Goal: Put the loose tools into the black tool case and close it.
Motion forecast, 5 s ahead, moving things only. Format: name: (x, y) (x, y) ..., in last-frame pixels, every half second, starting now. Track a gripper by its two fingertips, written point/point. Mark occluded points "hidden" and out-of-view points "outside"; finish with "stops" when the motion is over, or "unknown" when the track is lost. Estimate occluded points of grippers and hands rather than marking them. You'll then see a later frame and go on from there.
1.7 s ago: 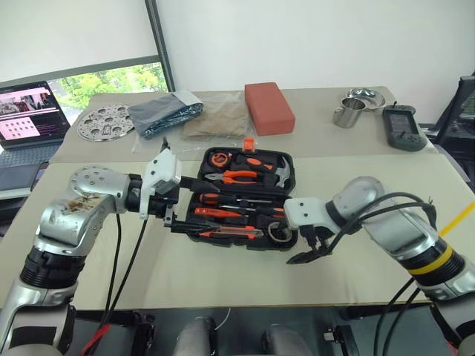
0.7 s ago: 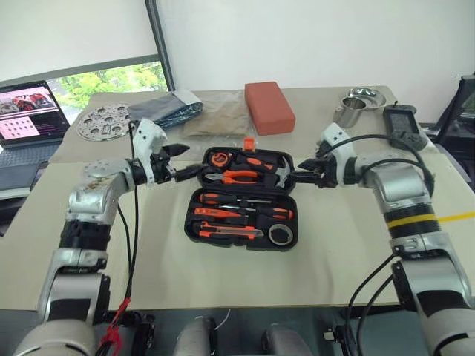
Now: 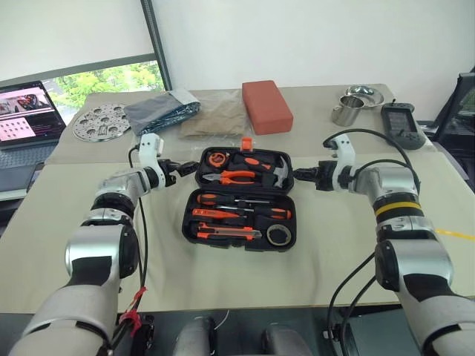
black tool case: (241, 200) (242, 200) (242, 200) (243, 194) (245, 186) (245, 185) (246, 190) (243, 197) stops
left gripper: (199, 164)/(200, 166) (204, 166)/(205, 172) (213, 171)/(209, 174) (209, 164)/(206, 167) (200, 153)/(201, 156) (183, 165)/(180, 176) (158, 192)/(146, 216) (143, 171)/(154, 199) (196, 158)/(198, 161) (220, 164)/(213, 168) (214, 162)/(210, 167)
right gripper: (294, 171)/(292, 174) (291, 173)/(286, 177) (289, 175)/(284, 179) (291, 171)/(287, 175) (295, 164)/(292, 168) (307, 185)/(304, 199) (321, 221)/(322, 254) (331, 192)/(316, 217) (296, 166)/(295, 168) (284, 172)/(285, 175) (292, 171)/(290, 174)

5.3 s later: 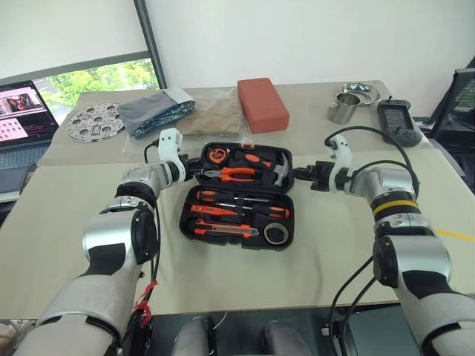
black tool case: (240, 197) (242, 185) (236, 189) (229, 200) (230, 203) (232, 202) (234, 195) (238, 191) stops
left gripper: (210, 164)/(208, 168) (200, 154)/(201, 157) (191, 163)/(192, 166) (164, 174)/(170, 192) (162, 153)/(177, 174) (188, 140)/(209, 152) (202, 161)/(218, 172) (207, 165)/(220, 177) (216, 172)/(223, 192) (222, 183)/(225, 209) (224, 183)/(227, 209)
right gripper: (292, 171)/(290, 174) (295, 165)/(293, 168) (291, 178)/(289, 181) (304, 206)/(300, 223) (291, 233)/(287, 247) (259, 244)/(258, 247) (266, 219)/(265, 222) (282, 206)/(277, 210) (273, 213)/(266, 217) (256, 220)/(250, 223) (250, 219)/(245, 222)

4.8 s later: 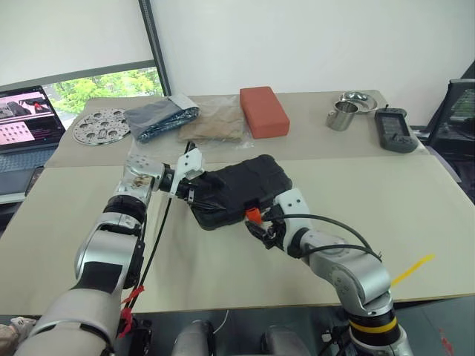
right gripper: (250, 220)/(245, 222) (250, 218)/(246, 220) (251, 217)/(247, 219) (251, 216)/(247, 219) (251, 216)/(247, 218) (251, 215)/(247, 217) (250, 213)/(246, 215) (250, 212)/(247, 215) (256, 213)/(252, 215) stops

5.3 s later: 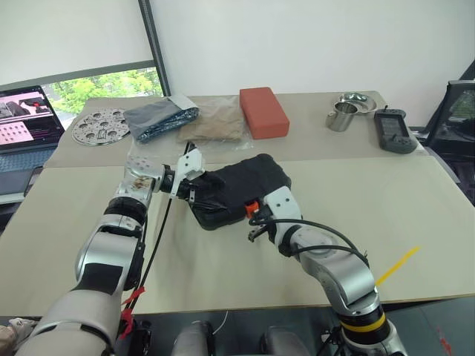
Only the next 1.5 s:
left gripper: (225, 182)/(228, 208) (223, 182)/(226, 208) (219, 179)/(224, 204) (211, 177)/(219, 201)
right gripper: (257, 210)/(252, 213) (255, 209)/(251, 212) (265, 217)/(261, 219) (281, 217)/(274, 221)

